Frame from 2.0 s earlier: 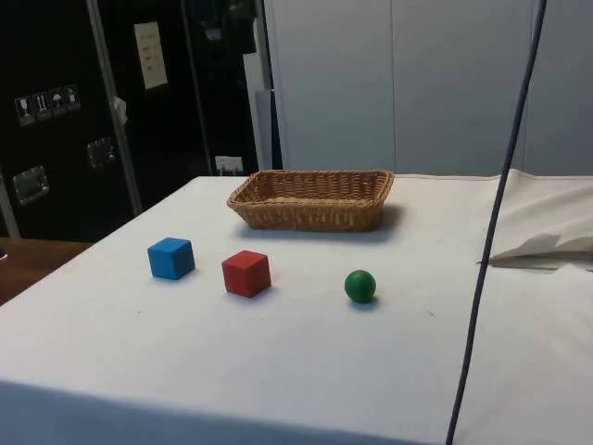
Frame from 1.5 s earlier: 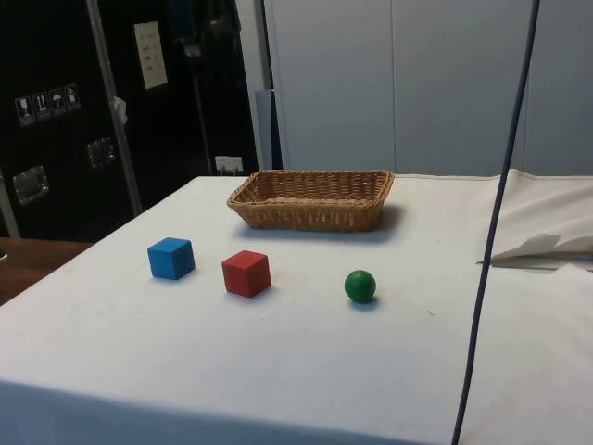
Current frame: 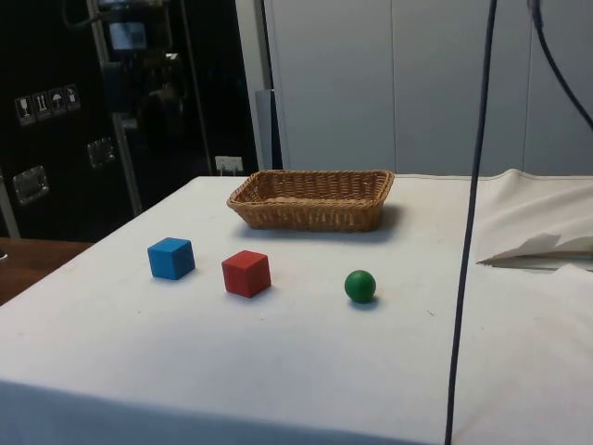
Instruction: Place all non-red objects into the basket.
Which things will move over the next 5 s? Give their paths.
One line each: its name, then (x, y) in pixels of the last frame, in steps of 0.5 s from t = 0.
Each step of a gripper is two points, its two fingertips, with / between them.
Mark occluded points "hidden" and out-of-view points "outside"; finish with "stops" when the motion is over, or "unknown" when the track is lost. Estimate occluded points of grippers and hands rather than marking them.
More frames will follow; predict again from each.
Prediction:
robot gripper: (132, 145)/(167, 133) (116, 163)/(152, 151) (104, 184)/(141, 170) (108, 203)/(145, 186) (126, 221)/(160, 203) (121, 242)/(153, 223) (130, 244)/(162, 226) (139, 247)/(170, 228) (147, 249)/(179, 230) (148, 265)/(182, 245) (157, 266)/(175, 252)

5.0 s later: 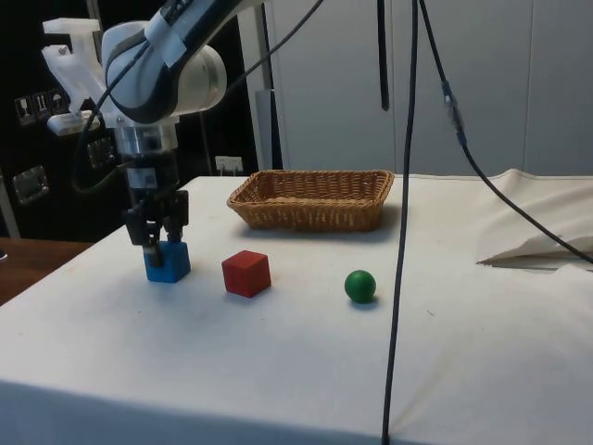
blue cube: (167, 261) (166, 248) (170, 220) (187, 198) (203, 176) (221, 163) (242, 157) (265, 151) (281, 152) (283, 164) (284, 177)
robot gripper: (157, 266)/(175, 252) (156, 251)/(174, 238) (160, 223)/(179, 212) (178, 201)/(195, 191) (196, 179)/(212, 171) (215, 165)/(229, 157) (238, 159)/(249, 152) (261, 153)/(269, 147) (278, 154)/(284, 148) (280, 166)/(285, 159) (282, 180)/(287, 172)

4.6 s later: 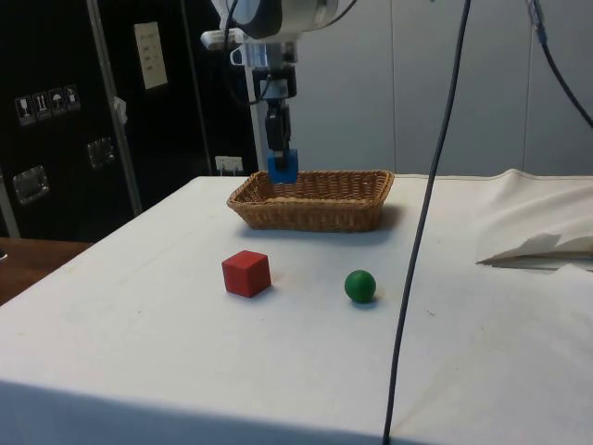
blue cube: (284, 166) (285, 180) (286, 189) (288, 192) stops
robot gripper: (281, 169)/(285, 161) (282, 183)/(287, 175) (284, 192)/(289, 183) (284, 192)/(290, 181) (284, 192)/(291, 178) (283, 186)/(290, 173) (280, 159)/(287, 149) (282, 127)/(290, 120) (280, 128)/(288, 122) (278, 129)/(286, 124) (271, 135)/(280, 131)

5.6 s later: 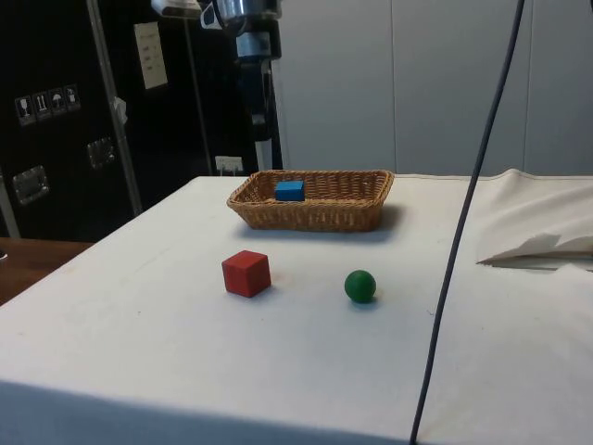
robot gripper: (260, 141)/(269, 136) (246, 149)/(258, 144) (234, 161)/(246, 154) (237, 170)/(248, 162) (253, 173)/(262, 164) (268, 176)/(279, 167) (277, 180)/(288, 170) (288, 182)/(299, 171) (307, 185)/(316, 173) (326, 188)/(334, 174) (344, 194)/(350, 178)

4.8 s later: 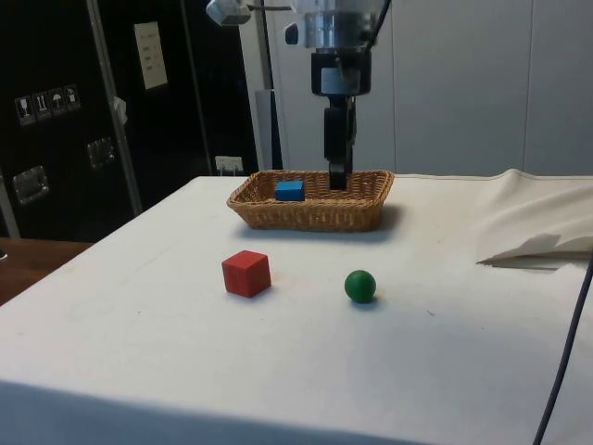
green ball: (360, 286) (360, 286) (360, 286) (360, 286) (360, 286) (360, 286) (360, 286) (360, 286) (360, 286) (358, 277) (355, 266)
robot gripper: (338, 190)/(345, 175) (353, 201)/(357, 183) (358, 212)/(363, 192) (356, 232)/(364, 209) (354, 256)/(364, 232) (352, 281)/(365, 254) (349, 295)/(363, 267) (351, 301)/(364, 273) (352, 302)/(365, 274) (351, 293)/(362, 270) (350, 282)/(359, 265)

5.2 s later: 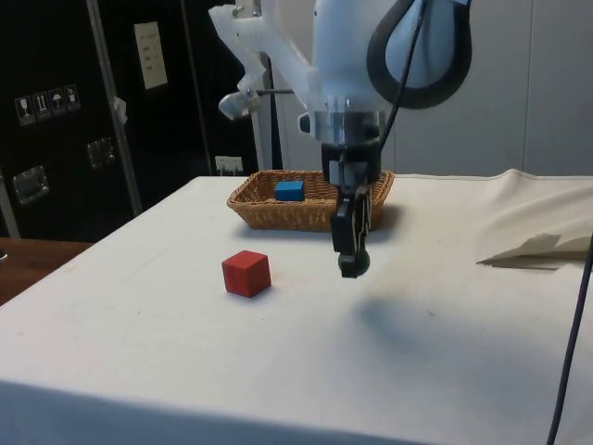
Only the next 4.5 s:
green ball: (354, 261) (348, 227) (340, 193) (326, 169) (315, 160) (311, 156) (301, 156) (289, 158) (296, 156) (305, 154)
robot gripper: (349, 277)/(358, 262) (344, 243)/(352, 230) (334, 207)/(344, 197) (318, 182)/(331, 174) (306, 172)/(321, 164) (302, 169)/(318, 161) (292, 169)/(309, 161) (279, 170)/(297, 162) (284, 168)/(303, 160) (295, 166)/(312, 159)

